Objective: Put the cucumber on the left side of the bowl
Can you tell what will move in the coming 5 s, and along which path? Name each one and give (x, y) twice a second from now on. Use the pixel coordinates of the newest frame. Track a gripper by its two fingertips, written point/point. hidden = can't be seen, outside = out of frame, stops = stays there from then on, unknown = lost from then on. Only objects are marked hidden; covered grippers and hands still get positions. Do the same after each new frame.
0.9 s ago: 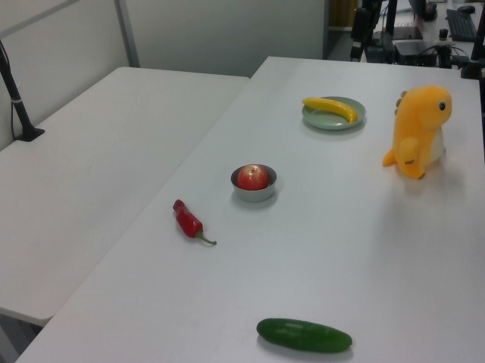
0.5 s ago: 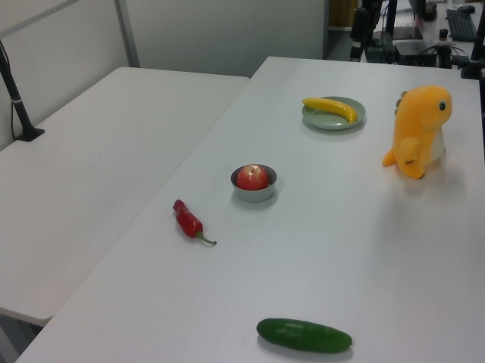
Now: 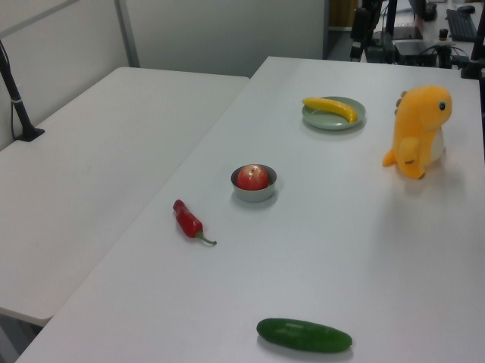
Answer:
green cucumber: (304, 336) (304, 336) (304, 336) (304, 336) (304, 336) (304, 336) (304, 336) (304, 336) (304, 336) (303, 330) (296, 317)
gripper: (366, 48)/(356, 59) (366, 49)/(356, 60) (368, 59)/(362, 71) (377, 92)/(384, 108) (389, 132)/(398, 152) (357, 193)/(361, 222) (329, 267)/(329, 305) (315, 295)/(309, 335) (313, 308)/(307, 349) (314, 317)/(309, 349) (310, 318)/(305, 340)

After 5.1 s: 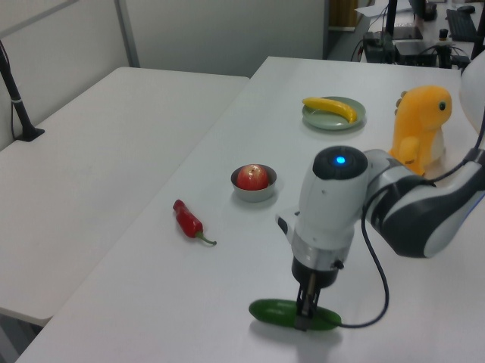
green cucumber: (295, 315) (265, 256) (244, 202) (243, 192) (238, 211) (234, 219) stops
gripper: (307, 313)/(302, 334) (277, 256)/(268, 273) (255, 202)/(246, 214) (253, 191)/(244, 203) (249, 214)/(240, 225) (244, 219)/(235, 229) (249, 218)/(234, 234) (246, 202)/(227, 219) (264, 150)/(242, 164) (346, 70)/(322, 82) (393, 23)/(373, 32)

